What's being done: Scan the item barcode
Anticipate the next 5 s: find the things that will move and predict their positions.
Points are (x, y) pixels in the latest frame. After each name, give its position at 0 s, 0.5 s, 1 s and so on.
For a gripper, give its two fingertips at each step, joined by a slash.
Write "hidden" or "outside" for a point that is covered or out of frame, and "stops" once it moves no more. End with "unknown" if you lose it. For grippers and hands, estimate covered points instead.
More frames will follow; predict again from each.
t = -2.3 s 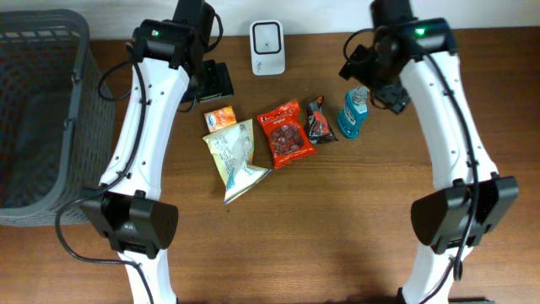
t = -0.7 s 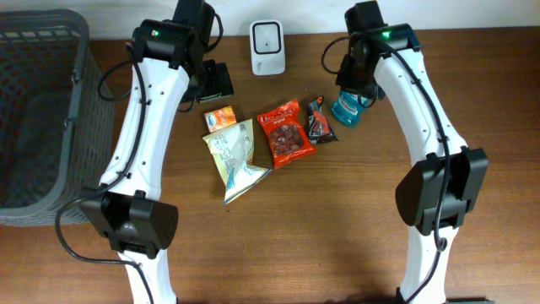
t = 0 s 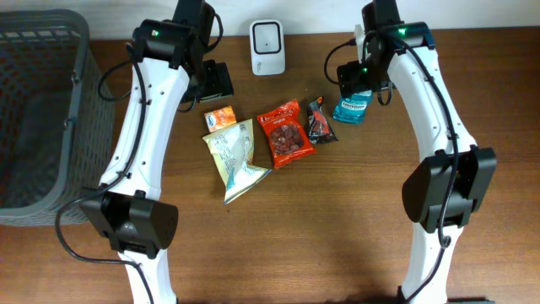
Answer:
blue mouthwash bottle: (354, 100) (354, 100) (354, 100) (354, 100) (354, 100) (347, 93) (334, 79) (284, 46) (269, 36) (291, 44) (348, 43)
robot's right gripper: (345, 90)/(380, 83) (356, 89)/(400, 91) (350, 125)/(396, 128) (346, 95)/(386, 101) (338, 97)/(376, 101) (342, 93)/(368, 95) (328, 60)/(352, 63) (282, 32)/(290, 49) (278, 33)/(274, 55) (292, 31)/(286, 51) (369, 32)/(367, 53)

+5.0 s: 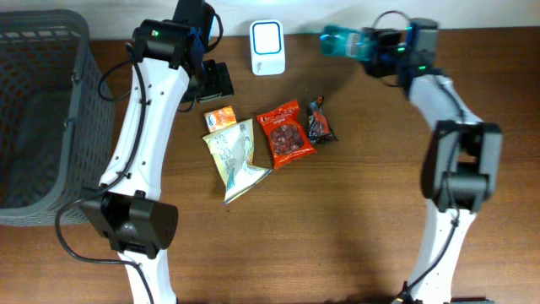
blue mouthwash bottle: (348, 43) (486, 94) (537, 151) (532, 145) hidden (532, 145) stops
small black and red packet: (320, 122) (320, 122) (320, 122) (320, 122) (320, 122) (320, 123) (319, 121) (318, 119) (318, 118) (308, 79) hidden
robot's right gripper: (369, 32)/(367, 53) (533, 101)/(535, 123) outside outside (352, 61)/(387, 66) (308, 118)/(331, 112) (311, 120)/(324, 117) (315, 102)/(319, 102) (317, 113)/(322, 112) (314, 77)/(315, 77) (269, 26)/(269, 26)

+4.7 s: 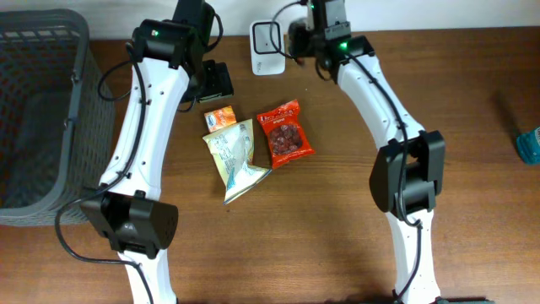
small black and red packet: (298, 44) hidden hidden (509, 116) (502, 129) stops
red snack bag: (285, 134) (285, 134) (285, 134) (285, 134) (285, 134) (285, 134) (285, 134) (316, 133) stops
robot's right gripper: (298, 32)/(298, 32) (274, 27)/(274, 27) (450, 48)/(450, 48) (521, 107)/(522, 108) (506, 108)/(522, 116) (326, 107)/(352, 105) (272, 143)/(293, 137) (311, 135)/(338, 133) (310, 141)/(327, 137) (318, 127)/(318, 127) (329, 129)/(365, 132)

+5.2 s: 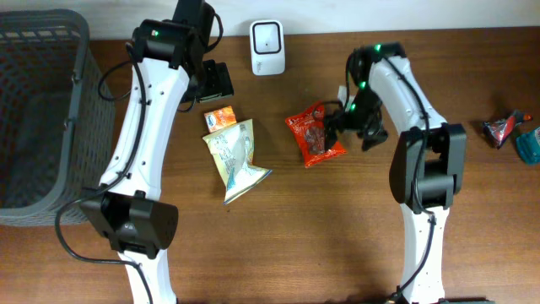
red snack bag: (316, 134) (312, 130) (382, 125) (383, 126) (384, 126) (351, 128) (300, 133) (314, 143) (300, 132) (294, 133) (288, 133)
robot's left gripper: (176, 103)/(220, 92) (176, 103)/(220, 92) (176, 103)/(220, 92) (176, 103)/(220, 92) (176, 103)/(220, 92) (176, 103)/(220, 92) (176, 103)/(220, 92) (176, 103)/(220, 92) (176, 103)/(220, 92) (183, 99)/(226, 87) (271, 116)/(271, 116)
robot's right gripper: (328, 150)/(362, 150) (327, 146)/(327, 146) (346, 98)/(346, 98) (353, 100)/(391, 95) (366, 115)/(395, 114) (364, 95)/(364, 95) (292, 121)/(295, 124) (346, 113)/(364, 114) (280, 131)/(290, 130) (291, 115)/(326, 112) (311, 129)/(311, 129)

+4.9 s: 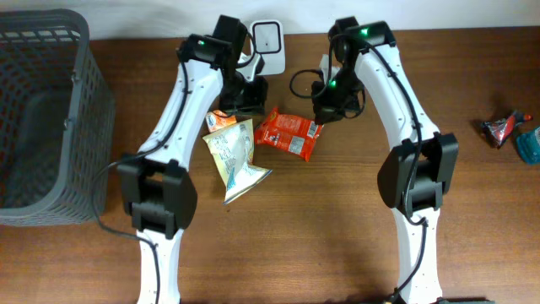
red snack bag: (289, 133) (286, 133) (284, 136) (250, 127) (247, 127) (280, 118) (287, 117) (283, 118) (274, 123) (264, 127) (272, 128)
pale yellow chip bag: (235, 160) (235, 165) (235, 168) (232, 168) (232, 168) (232, 168) (227, 171) (219, 173) (210, 174) (201, 174) (200, 174)
small orange box: (220, 119) (220, 119) (217, 120) hidden (207, 117) (207, 117) hidden hidden hidden hidden (207, 117)
robot's left gripper: (265, 112)/(265, 112) (255, 138)/(255, 138) (287, 130)/(287, 130) (255, 126)/(255, 126) (218, 119)/(218, 119) (246, 118)/(246, 118) (237, 156)/(237, 156) (172, 174)/(172, 174) (277, 105)/(277, 105) (254, 123)/(254, 123) (240, 120)/(240, 120)
robot's right gripper: (315, 125)/(316, 125) (312, 134)/(312, 134) (316, 130)/(316, 130) (311, 126)/(311, 126) (263, 132)/(263, 132) (306, 112)/(306, 112) (310, 116)/(311, 116) (308, 112)/(310, 112) (312, 110)/(312, 110) (316, 126)/(317, 126) (269, 125)/(270, 125)

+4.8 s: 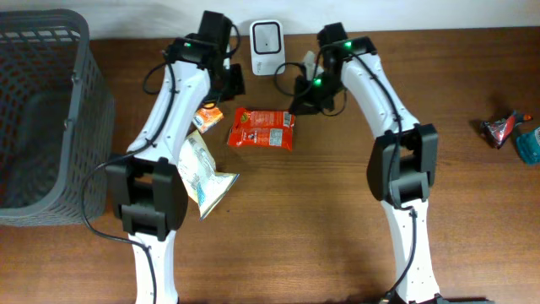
red snack bag: (262, 128) (286, 127) (293, 127) (354, 112) (366, 119) (329, 144) (313, 147) (296, 149) (300, 150) (294, 99) (278, 48)
robot's left gripper: (232, 94)/(232, 94) (225, 124)/(225, 124) (191, 99)/(229, 89) stops
robot's right gripper: (289, 112)/(289, 112) (300, 127)/(305, 129) (303, 123)/(332, 126) (326, 122)/(327, 122) (371, 112)/(371, 112) (282, 133)/(320, 125) (320, 151)/(352, 145) (302, 137)/(334, 127) (293, 157)/(311, 140) (301, 114)/(302, 114) (273, 12)/(274, 12)

